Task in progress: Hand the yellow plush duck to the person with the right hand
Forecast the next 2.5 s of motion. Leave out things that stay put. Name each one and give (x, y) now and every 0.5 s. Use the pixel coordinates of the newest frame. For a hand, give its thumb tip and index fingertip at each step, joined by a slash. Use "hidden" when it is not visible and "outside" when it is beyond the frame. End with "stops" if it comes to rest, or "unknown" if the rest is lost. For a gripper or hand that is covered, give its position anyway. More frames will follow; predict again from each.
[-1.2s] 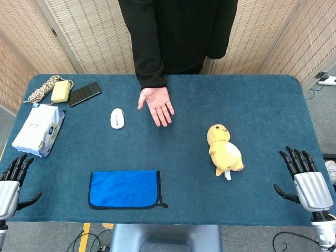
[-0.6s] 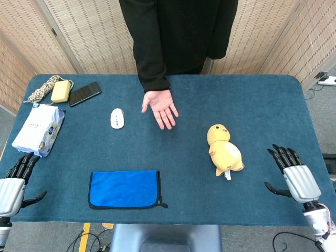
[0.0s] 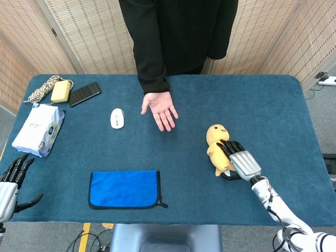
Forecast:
yellow plush duck: (223, 151) (218, 152) (199, 136) (183, 114) (181, 102) (174, 104)
right robot hand: (222, 174)/(217, 143) (218, 166)/(214, 143) (203, 155)/(196, 128) (185, 133)/(179, 105) (181, 119)/(178, 86) (210, 138)/(209, 102)
person's hand: (142, 114)/(162, 131) (140, 114)/(160, 131) (142, 114)/(162, 131) (153, 109)/(168, 128) (165, 99)/(174, 122) (160, 93)/(171, 121)

